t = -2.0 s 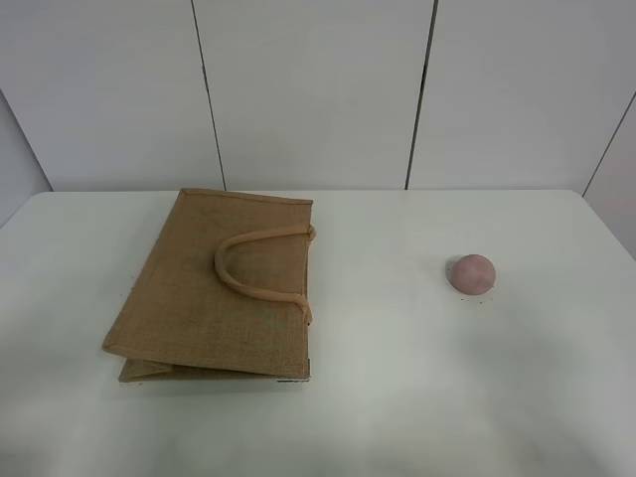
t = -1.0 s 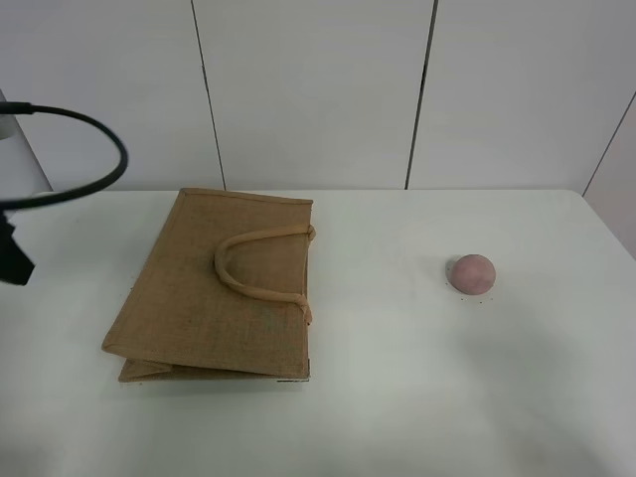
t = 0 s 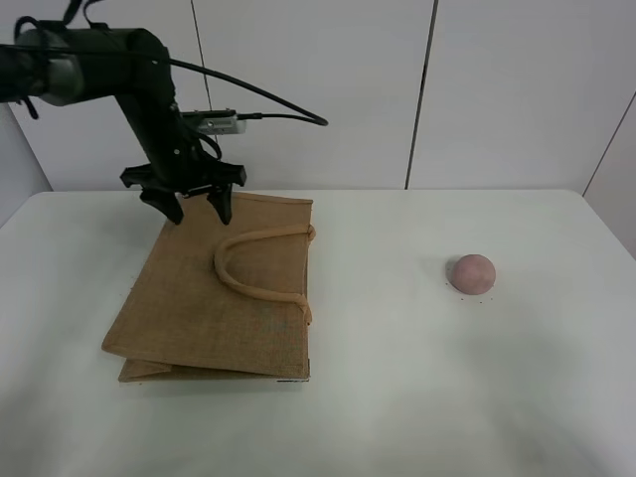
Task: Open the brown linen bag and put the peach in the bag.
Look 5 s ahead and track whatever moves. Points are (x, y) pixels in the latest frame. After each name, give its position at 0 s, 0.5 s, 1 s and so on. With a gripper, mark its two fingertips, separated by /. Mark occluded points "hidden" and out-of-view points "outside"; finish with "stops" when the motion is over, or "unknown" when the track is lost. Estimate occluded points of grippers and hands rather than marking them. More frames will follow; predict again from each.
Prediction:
brown linen bag: (222, 286) (222, 286) (222, 286) (222, 286) (221, 280) (218, 266) (221, 263) (227, 264) stops
pink peach: (472, 274) (472, 274) (472, 274) (472, 274) (472, 274) (472, 274) (472, 274) (472, 274) (472, 274) (472, 273) (468, 236)
left gripper: (178, 224)/(227, 224) (195, 251)/(242, 251) (199, 270)/(243, 272) (206, 268)/(232, 270) (199, 213)/(209, 215) (171, 96)/(184, 98) (165, 68)/(179, 70) (174, 69)/(188, 71) stops
right gripper: outside outside outside outside outside outside outside (508, 251)/(585, 250) (451, 255)/(512, 254) (446, 282)/(501, 280) (456, 240)/(484, 235)

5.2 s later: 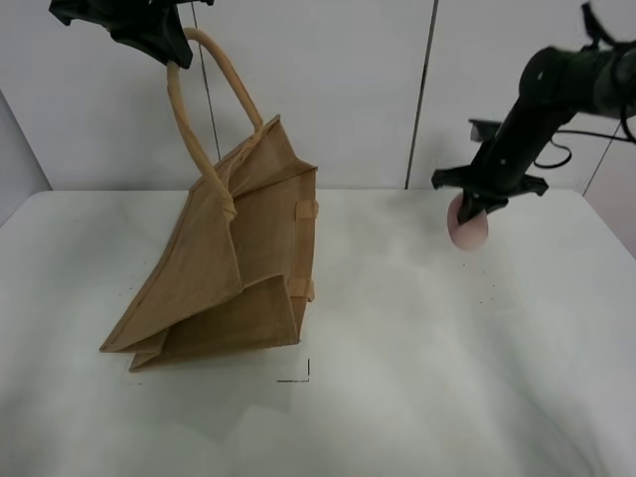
pink peach: (467, 222) (349, 206) (266, 211) (242, 240) (229, 252) (224, 256) stops
left gripper: (173, 67)/(187, 69) (168, 57)/(182, 59) (165, 52)/(180, 54) stops
right gripper: (460, 223)/(477, 217) (341, 206)/(357, 200) (257, 212)/(273, 206) (234, 242)/(248, 235) (235, 247)/(265, 234) (290, 224)/(343, 204) (361, 223)/(426, 207) (433, 229)/(506, 220) (505, 236)/(585, 232) (581, 360)/(627, 359) outside

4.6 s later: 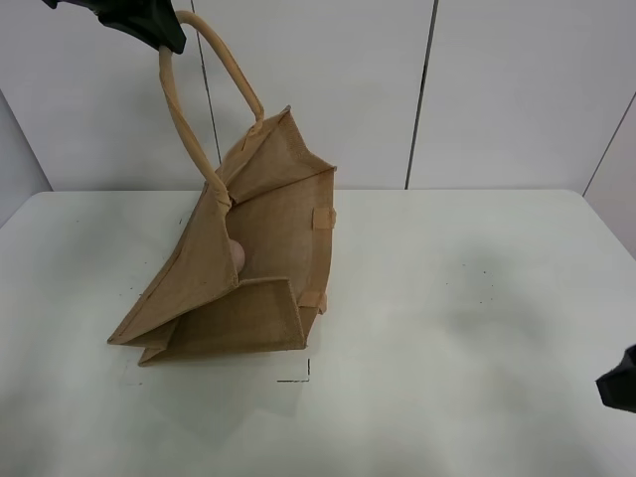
brown linen bag: (238, 261) (238, 261) (240, 262) (244, 272) (248, 282) stops
left gripper: (166, 52)/(181, 54) (166, 52)/(181, 54) (168, 58)/(183, 60) (198, 141)/(222, 142) (228, 224)/(260, 224) (204, 226)/(248, 230) (135, 212)/(179, 212) (92, 207)/(139, 203) (0, 215)/(66, 210) outside outside

